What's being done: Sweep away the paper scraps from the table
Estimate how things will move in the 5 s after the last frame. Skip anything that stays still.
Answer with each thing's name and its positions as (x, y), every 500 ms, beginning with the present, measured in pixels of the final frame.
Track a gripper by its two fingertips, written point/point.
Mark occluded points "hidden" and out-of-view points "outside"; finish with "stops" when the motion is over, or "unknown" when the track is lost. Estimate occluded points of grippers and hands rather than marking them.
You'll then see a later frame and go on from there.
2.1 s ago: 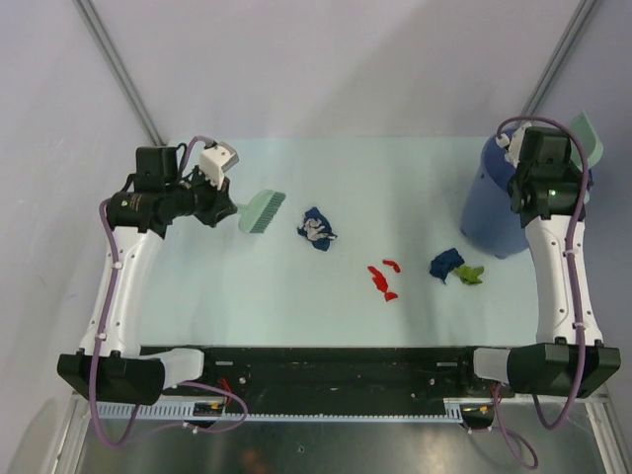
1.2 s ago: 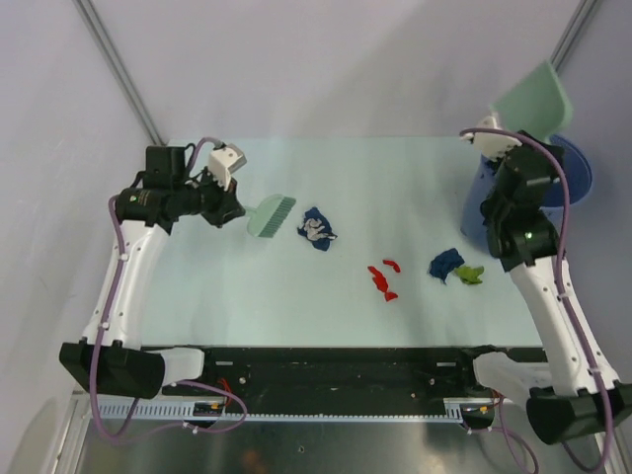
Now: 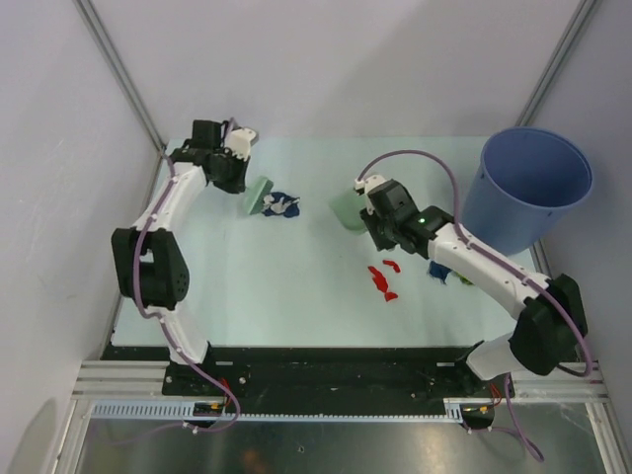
green hand brush: (254, 194) (268, 213) (282, 230) (287, 223) (261, 194) (290, 223) (264, 201) (249, 189) (254, 197) (261, 208) (266, 212)
green dustpan: (357, 213) (345, 241) (334, 265) (332, 267) (319, 254) (314, 247) (315, 236) (424, 169) (555, 137) (583, 145) (573, 151)
blue and white paper scrap: (280, 204) (292, 223) (303, 240) (302, 236) (294, 228) (305, 245) (307, 229) (417, 159) (537, 125) (563, 137) (555, 148)
robot's left gripper: (244, 188)/(245, 189) (253, 213)/(254, 214) (266, 223)/(267, 223) (267, 212)/(268, 212) (245, 185)/(247, 185) (277, 213)/(278, 214) (249, 193)/(251, 194) (228, 185)/(230, 186) (235, 192)/(236, 193) (243, 208)/(244, 209) (247, 209)/(248, 210)
robot's right gripper: (375, 240)/(382, 236) (355, 268)/(361, 263) (358, 288)/(364, 283) (356, 288)/(362, 284) (342, 274)/(348, 269) (334, 268)/(340, 263) (337, 260)/(343, 255) (413, 205)/(421, 202) (563, 187)/(574, 185) (587, 189)/(595, 182) (577, 190)/(583, 182)

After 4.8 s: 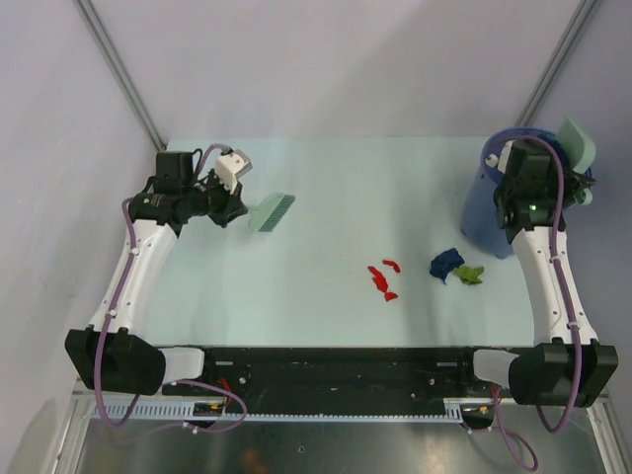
green hand brush: (265, 212) (267, 212) (270, 215) (343, 235) (429, 259) (477, 271) (444, 258) (370, 221) (326, 207) (391, 241) (367, 261)
green dustpan: (574, 153) (572, 148) (539, 120) (536, 131) (537, 148) (539, 163) (544, 169) (499, 174) (449, 178) (466, 178) (450, 192)
dark blue paper scrap: (445, 265) (445, 265) (445, 265) (445, 265) (445, 265) (443, 264) (434, 259) (363, 225) (306, 211) (306, 211) hidden
green paper scrap: (469, 275) (469, 275) (469, 275) (469, 275) (469, 275) (469, 275) hidden hidden hidden (352, 199) (352, 199)
long red paper scrap: (381, 283) (381, 283) (381, 283) (381, 283) (381, 283) (381, 283) (381, 283) (381, 283) (381, 283) (381, 283) (366, 266)
robot's left gripper: (246, 208)/(247, 209) (247, 209)/(248, 210) (249, 211)/(250, 212) (320, 237)/(320, 239) (429, 239)/(429, 240) (458, 250)/(459, 251) (422, 242)/(423, 242) (334, 209)/(335, 209) (306, 194)/(307, 194) (385, 246)/(386, 247) (347, 235)/(348, 235)
robot's right gripper: (585, 189)/(592, 181) (587, 184)/(593, 176) (573, 165)/(582, 159) (476, 185)/(486, 182) (511, 202)/(522, 203) (524, 208)/(536, 209) (525, 216)/(537, 218) (477, 215)/(487, 214) (449, 217)/(458, 215) (467, 219)/(477, 219) (466, 226)/(477, 225)

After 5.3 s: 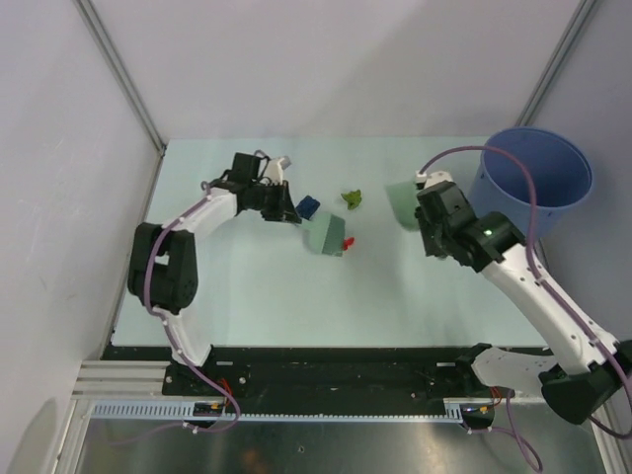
green hand brush: (321, 231) (308, 199) (287, 193) (274, 193) (256, 191) (240, 189) (243, 193) (249, 197) (256, 200) (258, 201) (342, 210)
green dustpan: (416, 208) (361, 263) (361, 273) (354, 264) (344, 250) (335, 231) (513, 140) (546, 132) (557, 136) (574, 111) (483, 109)
dark blue paper scrap: (306, 210) (306, 210) (306, 210) (311, 216) (320, 227) (330, 229) (490, 141) (501, 143) (491, 158) hidden hidden
long red paper scrap: (342, 240) (334, 232) (337, 237) hidden hidden hidden (394, 239) stops
small red paper scrap: hidden (323, 230) (323, 230) hidden hidden hidden hidden hidden (503, 185) hidden hidden
robot's left gripper: (300, 221)/(301, 221) (281, 192)/(282, 193) (265, 179)/(266, 179) (301, 212)/(302, 212) (275, 204)/(276, 205) (223, 192)/(224, 193) (224, 196)/(225, 197) (228, 198)/(229, 199) (233, 203)/(234, 204) (235, 204)/(236, 204) (310, 207)/(311, 208)
robot's right gripper: (429, 242)/(438, 240) (381, 290)/(388, 286) (384, 301)/(390, 297) (371, 279)/(377, 275) (362, 275)/(367, 270) (363, 253)/(369, 248) (500, 176)/(510, 174) (609, 172)/(618, 166) (587, 170)/(593, 162) (608, 154)/(615, 147) (494, 150)/(505, 146)

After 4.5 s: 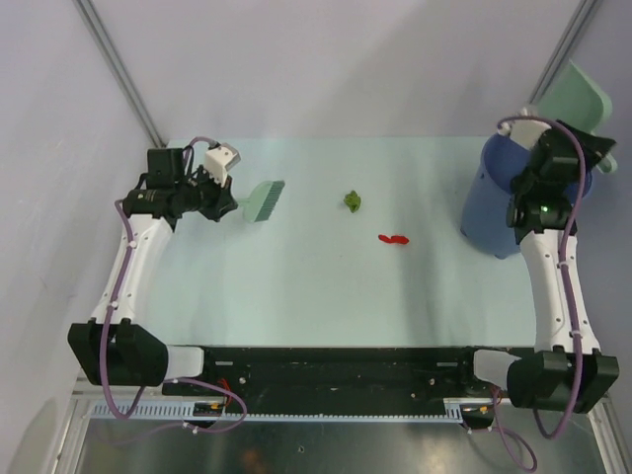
green hand brush: (258, 201) (350, 211) (405, 230) (349, 220) (289, 223) (312, 211) (334, 199) (343, 217) (329, 224) (276, 196) (257, 228)
green dustpan: (576, 109) (474, 109) (481, 149) (448, 154) (416, 161) (403, 196) (390, 230) (375, 248) (364, 252) (349, 239) (349, 170)
green paper scrap: (353, 201) (353, 201) (353, 201) (353, 201) (353, 201) (353, 201) (353, 201) (356, 228) (358, 252) (340, 238) (343, 175)
long red paper scrap: (394, 239) (394, 239) (394, 239) hidden hidden hidden (282, 235) stops
robot's left gripper: (236, 204)/(237, 205) (322, 206)/(322, 207) (387, 216)/(388, 217) (325, 215)/(325, 215) (259, 216)/(260, 216) (305, 160)/(306, 161) (338, 187)/(339, 188) (331, 210)/(331, 211) (319, 218)/(319, 219) (254, 191)/(255, 191) (240, 224)/(241, 225)
robot's right gripper: (602, 147)/(610, 140) (490, 156)/(500, 152) (484, 193)/(494, 191) (456, 197)/(466, 194) (427, 200)/(435, 196) (420, 233)/(429, 230) (400, 263)/(408, 262) (390, 290)/(397, 288) (379, 283)/(385, 280) (365, 275)/(372, 272) (352, 203)/(359, 200)

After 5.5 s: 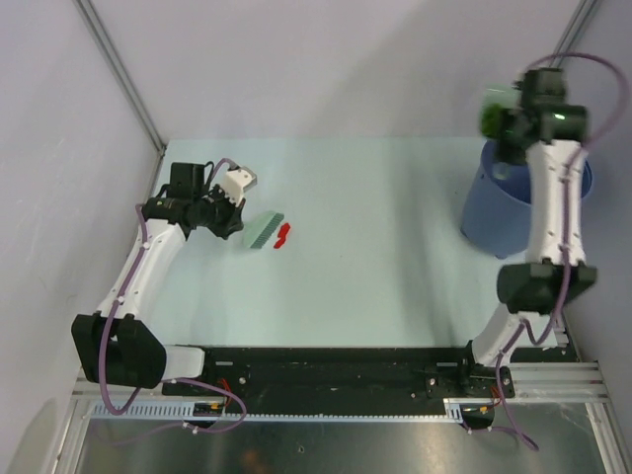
green hand brush: (258, 229) (260, 229) (261, 229) (262, 229) (261, 224) (255, 217) (253, 219) (292, 237) (257, 210) (242, 219) (248, 226)
green dustpan: (504, 117) (553, 132) (578, 124) (564, 127) (537, 80) (360, 154) (319, 252) (319, 262) (319, 258) (359, 183) (512, 136)
long red paper scrap: (282, 235) (282, 235) (282, 235) (282, 235) (282, 235) (282, 235) (282, 235) (308, 253) (320, 261) (361, 197) hidden
robot's left gripper: (241, 225)/(242, 226) (242, 225)/(243, 226) (244, 225)/(245, 226) (244, 225)/(245, 226) (243, 221)/(244, 222) (240, 212)/(241, 213) (241, 213)/(242, 214) (276, 225)/(277, 225) (245, 203)/(246, 204) (219, 225)/(220, 225) (226, 224)/(227, 225)
robot's right gripper: (497, 161)/(507, 162) (586, 194)/(597, 189) (611, 161)/(618, 153) (591, 160)/(596, 152) (578, 126)/(587, 120) (377, 182)/(384, 177) (346, 282)/(352, 277) (348, 287)/(354, 282) (345, 285)/(351, 281) (356, 227)/(362, 223) (523, 176)/(533, 176)

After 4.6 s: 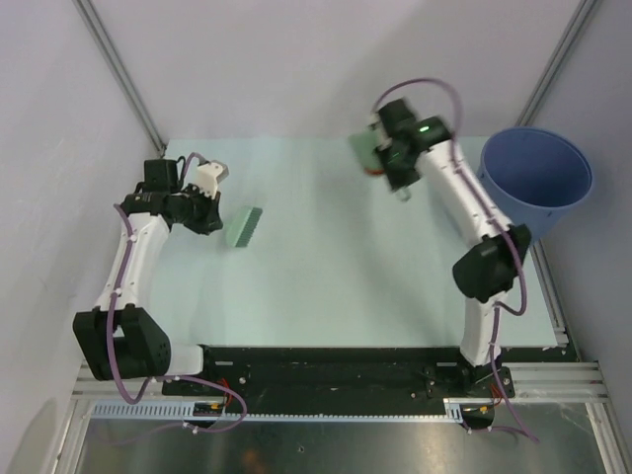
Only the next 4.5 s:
green hand brush: (240, 226) (252, 226) (253, 226) (256, 226) (256, 223) (256, 219) (246, 214) (234, 209) (252, 212) (318, 240)
green dustpan: (375, 154) (567, 129) (563, 121) (572, 124) (541, 109) (482, 76) (410, 141) (332, 240) (327, 253) (330, 252)
long red paper scrap: (376, 170) hidden hidden (529, 175) hidden hidden hidden hidden hidden hidden
robot's left gripper: (220, 225)/(221, 225) (230, 225)/(231, 225) (232, 224)/(232, 225) (233, 224)/(234, 224) (233, 223)/(234, 223) (234, 219)/(235, 220) (220, 211)/(221, 211) (214, 211)/(215, 211) (234, 208)/(234, 208) (309, 218)/(309, 219)
robot's right gripper: (396, 190)/(403, 186) (556, 182)/(567, 181) (579, 159)/(588, 153) (614, 163)/(619, 156) (618, 164)/(623, 156) (558, 94)/(568, 87) (371, 210)/(377, 204) (344, 279)/(351, 275) (324, 261)/(352, 246) (394, 234)/(428, 230)

